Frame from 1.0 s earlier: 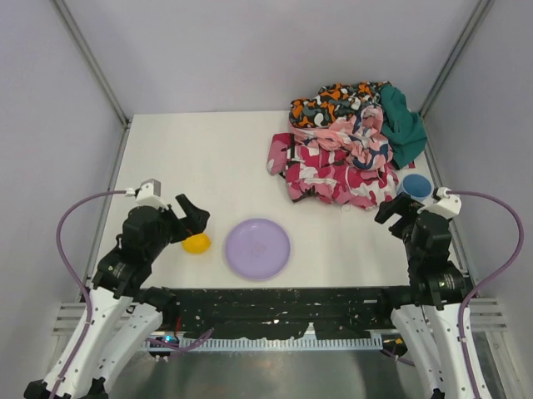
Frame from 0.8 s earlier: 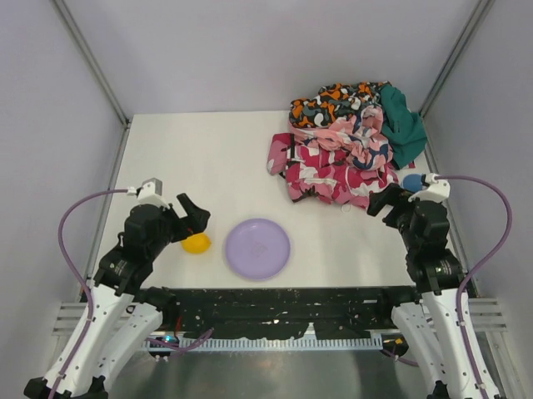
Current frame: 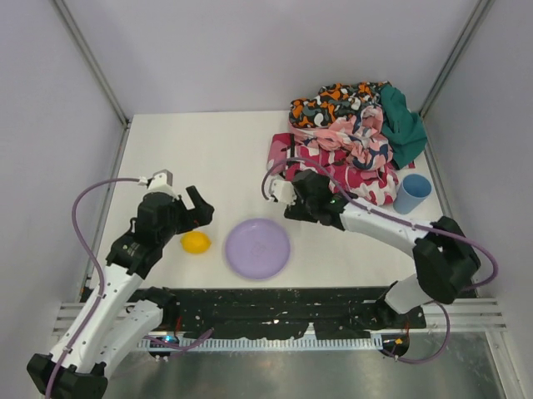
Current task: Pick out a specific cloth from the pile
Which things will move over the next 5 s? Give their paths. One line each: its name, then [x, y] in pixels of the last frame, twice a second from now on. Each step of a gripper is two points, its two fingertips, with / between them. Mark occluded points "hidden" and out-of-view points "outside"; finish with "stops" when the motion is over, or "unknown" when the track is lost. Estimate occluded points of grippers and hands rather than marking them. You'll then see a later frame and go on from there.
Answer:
light blue cloth: hidden hidden hidden [320, 145] [336, 136] [342, 138] [345, 142] [342, 142] [337, 142] [320, 129] [239, 126]
pink and red camouflage cloth: [331, 172] [331, 171] [335, 164] [342, 156] [358, 146] [365, 145] [366, 147] stops
orange and black camouflage cloth: [337, 103] [337, 103] [340, 101] [349, 94] [359, 92] [360, 89] [360, 91] stops
light pink and navy patterned cloth: [351, 139] [351, 139] [354, 135] [366, 122] [386, 115] hidden hidden hidden hidden hidden hidden
dark teal cloth: [402, 126] [402, 126] [403, 126] [408, 125] [418, 124] [422, 124] stops
left gripper: [191, 187]/[213, 209] [193, 183]/[213, 206] [198, 181]/[217, 205] [230, 147]/[248, 175] [282, 114]/[299, 144] [306, 106]/[328, 131] [323, 114]/[344, 134] [326, 133]/[330, 138] [316, 125]/[318, 129] [279, 71]/[282, 75] [211, 24]/[215, 31]
right gripper: [286, 214]/[291, 216] [297, 196]/[302, 201] [297, 173]/[304, 179] [308, 144]/[314, 150] [349, 117]/[356, 122] [367, 116]/[373, 122] [367, 121]/[373, 127] [367, 121]/[373, 127] [368, 121]/[374, 127] [367, 125]/[373, 131] [367, 128]/[373, 134]

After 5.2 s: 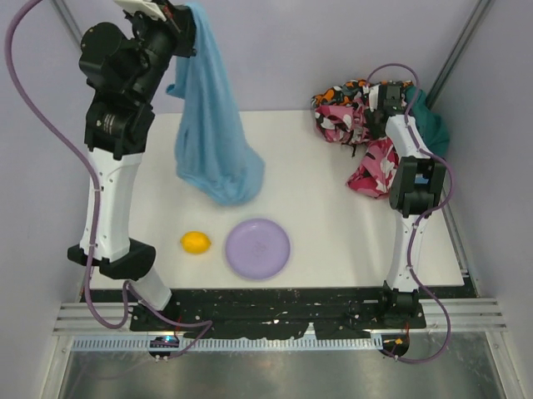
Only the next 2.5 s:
light blue cloth: [213, 125] [164, 134] [244, 126] [260, 155] stops
pink and red camouflage cloth: [366, 150] [366, 151] [366, 153] [364, 160] stops
blue cup: [416, 195] [416, 195] [417, 195] [424, 200] stops
left gripper: [190, 10]/[194, 17] [179, 5]/[184, 12] [199, 33]/[203, 44] [244, 120]/[246, 152] [225, 161]/[234, 187] [198, 188]/[217, 206]
right gripper: [367, 129]/[373, 135] [367, 129]/[373, 135] [365, 132]/[372, 136] [361, 135]/[377, 135] [363, 171]/[383, 180] [356, 208]/[376, 220]

